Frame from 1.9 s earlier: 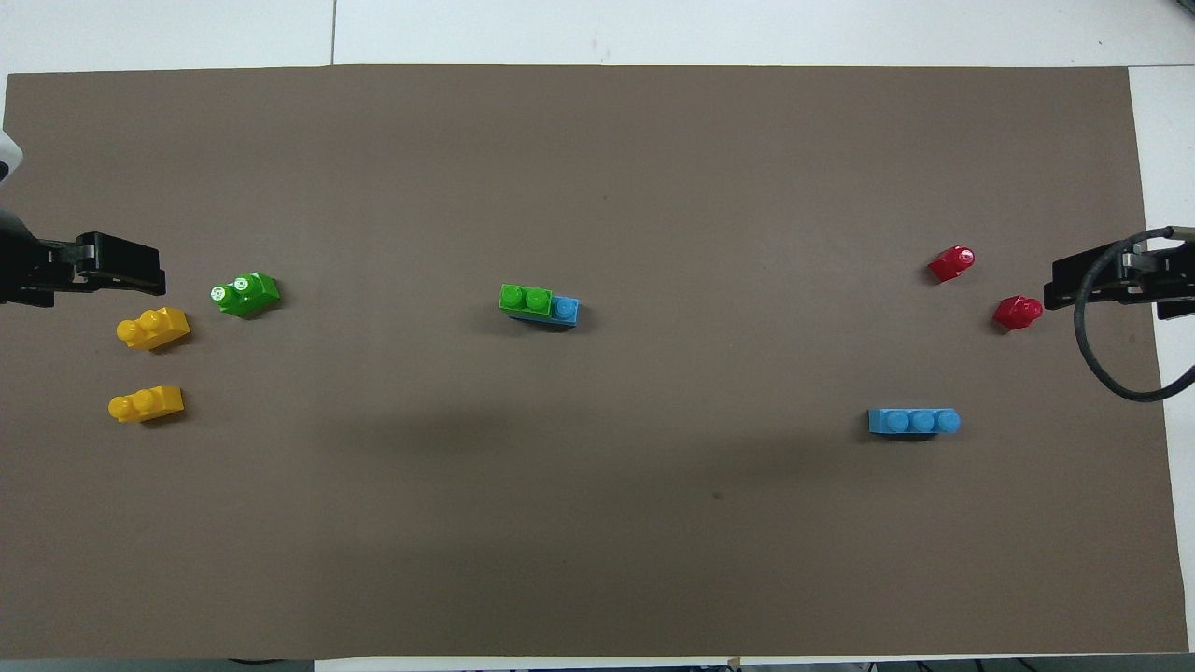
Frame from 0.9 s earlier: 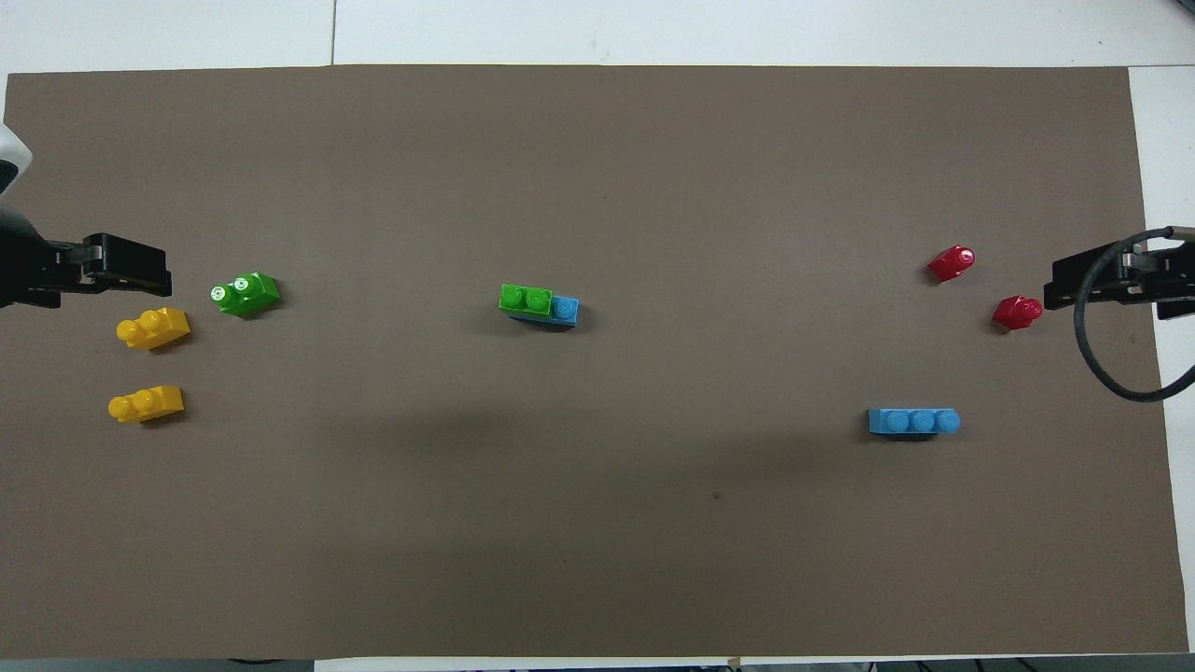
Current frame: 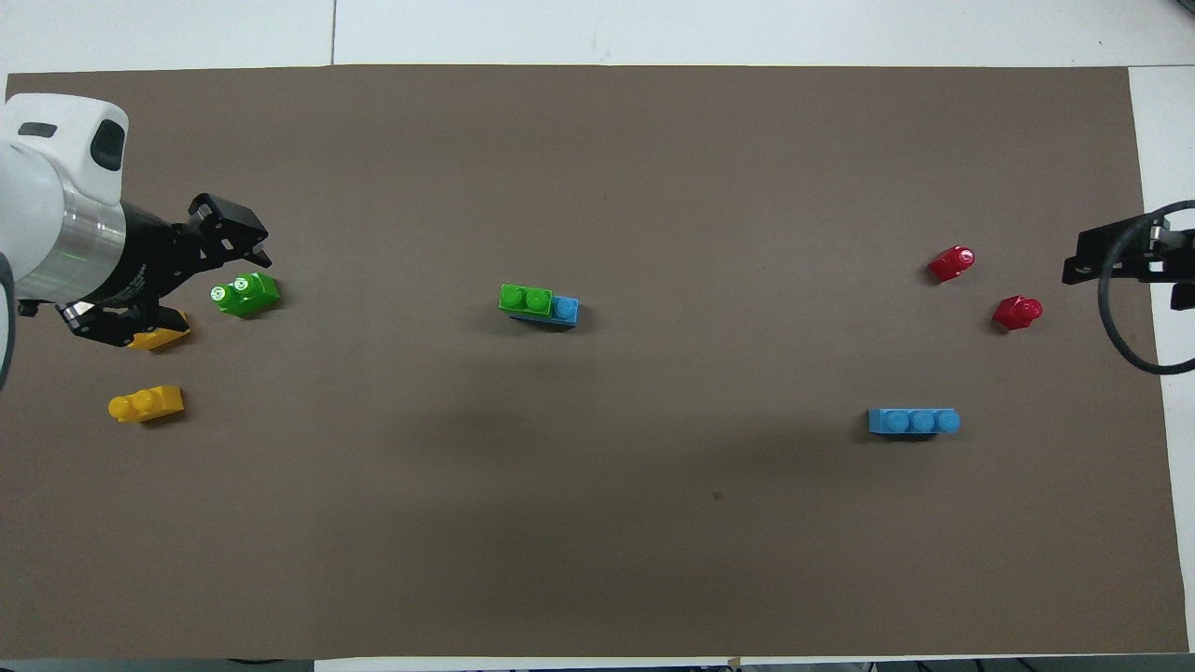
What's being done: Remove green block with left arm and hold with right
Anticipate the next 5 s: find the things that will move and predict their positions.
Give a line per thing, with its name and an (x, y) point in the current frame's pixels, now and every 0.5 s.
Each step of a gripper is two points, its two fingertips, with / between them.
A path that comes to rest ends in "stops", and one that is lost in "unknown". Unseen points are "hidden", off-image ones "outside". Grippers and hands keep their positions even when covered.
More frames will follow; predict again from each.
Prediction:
robot's left gripper: (257, 256)/(181, 316) (330, 227)/(286, 303) (371, 191)/(357, 270) (450, 222)/(444, 295) (484, 254)/(478, 324) (497, 263)/(493, 331) (512, 266)/(508, 333) (516, 264)/(514, 331) (525, 265)/(524, 331) stops
robot's right gripper: (1172, 296)/(1070, 271) (1021, 359)/(959, 283) (890, 348)/(864, 267) (750, 326)/(741, 251) (690, 330)/(688, 260) (642, 334)/(645, 266) (600, 344)/(602, 273) (593, 343)/(595, 276) (591, 344)/(592, 275) (573, 347)/(572, 281) (570, 340)/(570, 275)

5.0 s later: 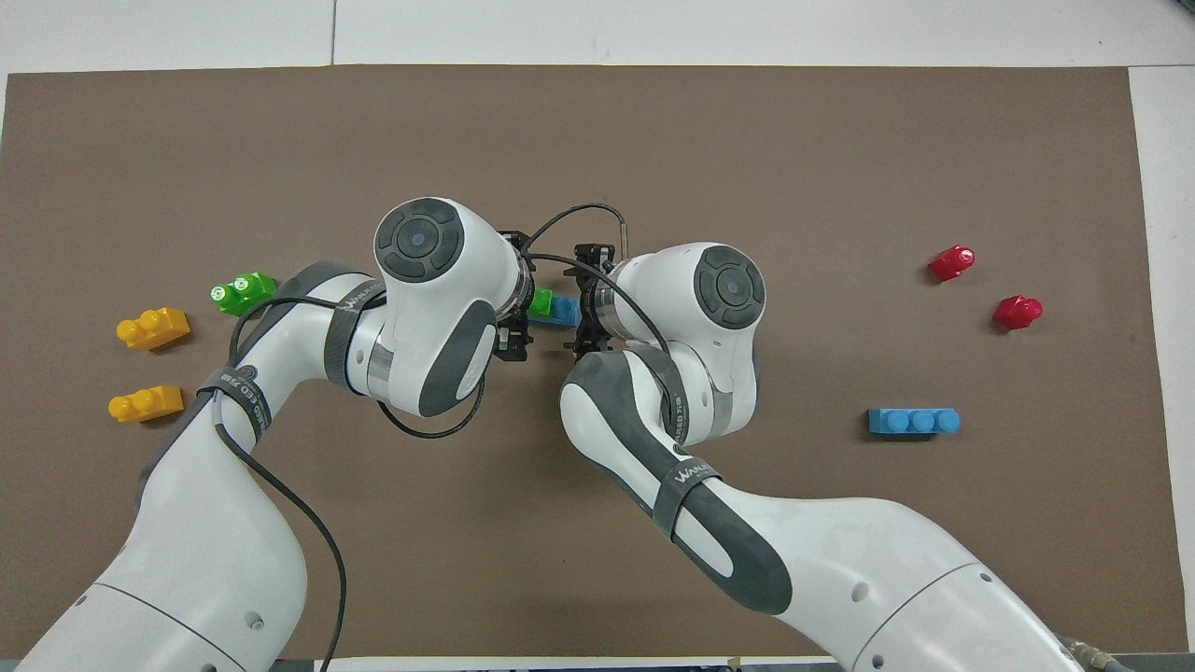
green block: (525, 301) (525, 301) (525, 301) (525, 303) (522, 306) (504, 309) (427, 317) (317, 351) (251, 369) (248, 371) (258, 370)
long blue block: (543, 310) (543, 310) (543, 310) (543, 310) (543, 310) (541, 310) (551, 295) (655, 248) (784, 256) (850, 294) (864, 311)
robot's left gripper: (526, 268)/(525, 334) (525, 267)/(523, 333) (523, 269)/(519, 336) (522, 277)/(518, 338) (519, 292)/(513, 338) (509, 293)/(507, 318) (416, 299)/(407, 326) (314, 331)/(294, 353) (252, 358)/(227, 368) (258, 350)/(234, 357) (271, 355)/(248, 362)
robot's right gripper: (570, 341)/(569, 275) (571, 343)/(570, 278) (573, 345)/(572, 287) (571, 326)/(571, 301) (571, 324)/(571, 300) (570, 324)/(570, 301) (569, 310)/(570, 286) (665, 258)/(665, 233) (831, 265)/(827, 240) (872, 311)/(868, 288) (888, 325)/(885, 302)

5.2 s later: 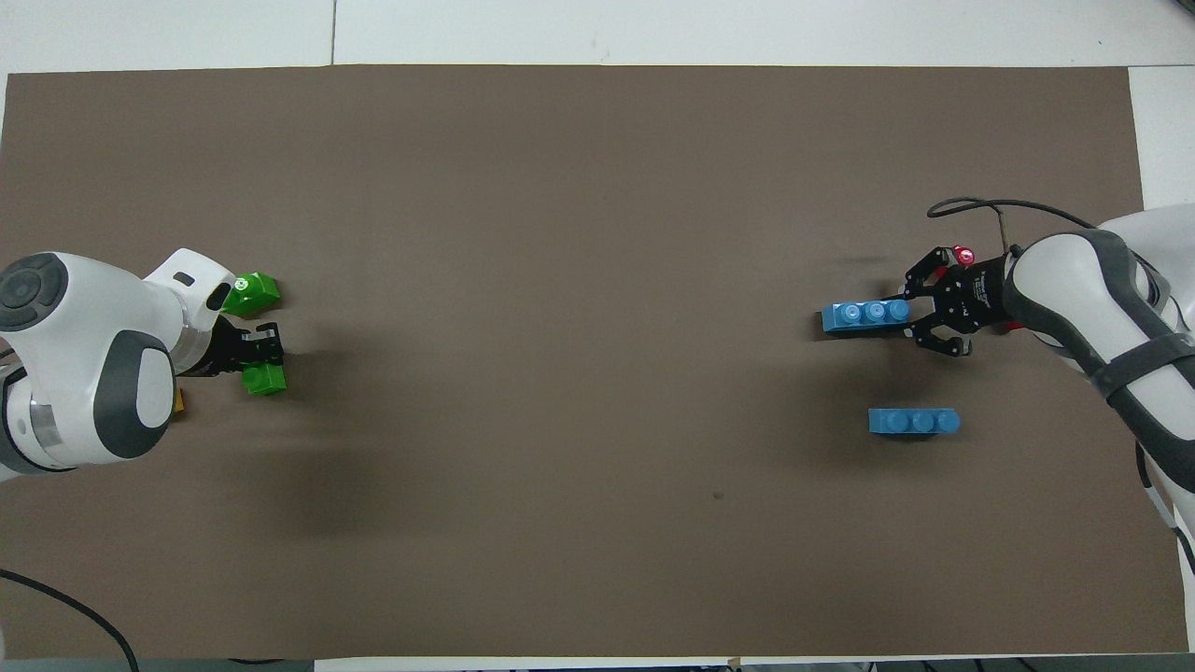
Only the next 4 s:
robot's left gripper: (274, 355)/(248, 363) (280, 338)/(216, 358) (237, 321)/(163, 343) (190, 309)/(107, 333) (167, 300)/(76, 323) (167, 296)/(74, 318) (171, 295)/(77, 316) (161, 281)/(63, 302) (143, 284)/(44, 299)
robot's right gripper: (888, 327)/(884, 303) (893, 327)/(887, 294) (906, 330)/(894, 272) (971, 313)/(947, 246) (1085, 279)/(1015, 219) (1166, 244)/(1065, 227) (1170, 242)/(1067, 235) (1161, 250)/(1059, 244) (1161, 250)/(1058, 244)

